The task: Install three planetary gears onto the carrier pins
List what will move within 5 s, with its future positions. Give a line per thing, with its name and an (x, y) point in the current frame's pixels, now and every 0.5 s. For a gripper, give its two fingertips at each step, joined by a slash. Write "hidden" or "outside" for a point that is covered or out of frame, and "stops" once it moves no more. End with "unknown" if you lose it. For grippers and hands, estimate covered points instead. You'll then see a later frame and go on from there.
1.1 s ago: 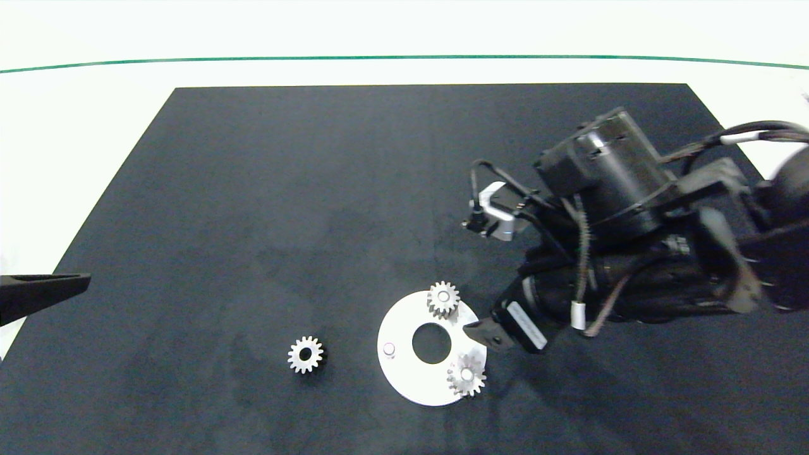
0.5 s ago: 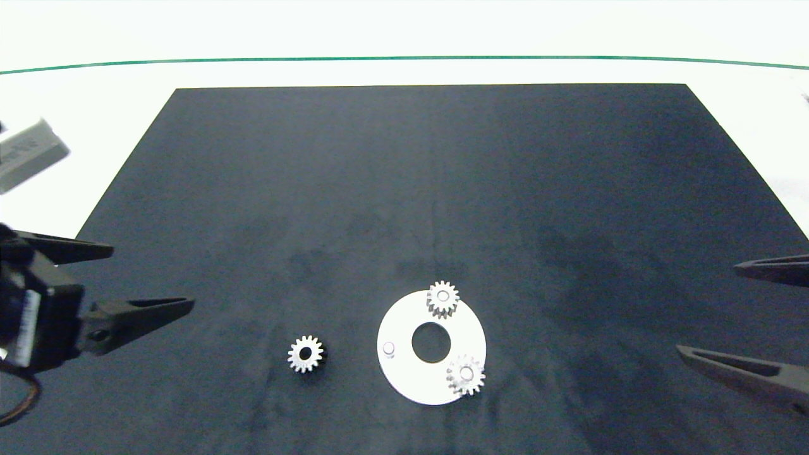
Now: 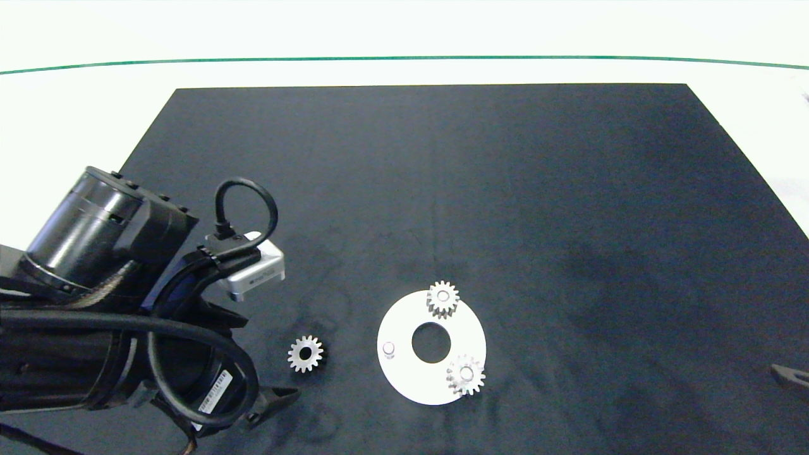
small silver gear: (305, 354) (305, 354) (305, 354) (305, 354) (305, 354) (305, 354) (308, 356) (311, 357) (334, 357) (363, 353) (383, 347)
robot's left gripper: (240, 323)/(292, 390) (278, 332)/(325, 401) (296, 323)/(336, 392) (294, 319)/(326, 381) (289, 324)/(316, 375) (292, 336)/(312, 377) (301, 344)/(315, 375) (311, 351)/(321, 371) (321, 344)/(327, 356) (362, 349)/(367, 364) (383, 341)/(389, 355)
robot's right gripper: (785, 360)/outside (783, 361)/outside (776, 357)/outside (779, 357)/outside (783, 344)/outside (782, 346)/outside (778, 346)/outside (778, 347)/outside (780, 345)/outside (793, 344)/outside (796, 342)/outside

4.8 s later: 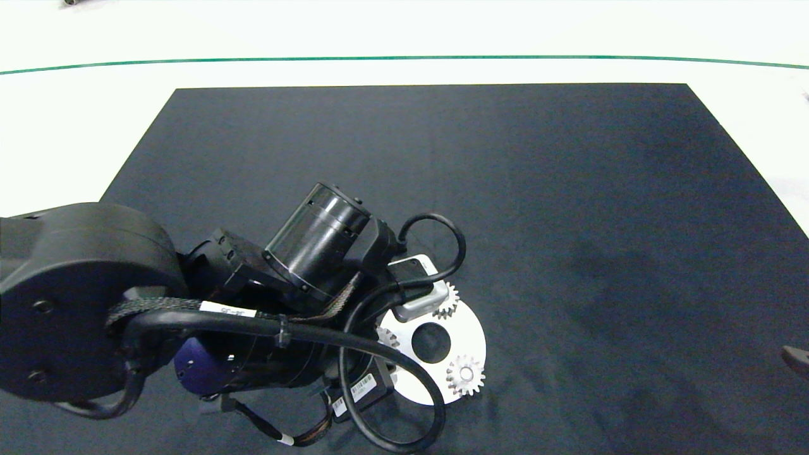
robot's left gripper: (378, 342)/(384, 356) (386, 343)/(391, 356) (391, 341)/(397, 354) (393, 339)/(398, 352) (387, 336)/(393, 350) (385, 338)/(390, 351) (383, 341)/(389, 354) (391, 339)/(397, 352) (379, 309)/(413, 389) (365, 297)/(402, 376) (220, 243)/(281, 300)
robot's right gripper: (795, 342)/outside (804, 341)/outside (805, 342)/outside (802, 344)/outside (802, 346)/outside (803, 346)/outside (804, 347)/outside (806, 347)/outside (806, 347)/outside (806, 347)/outside outside

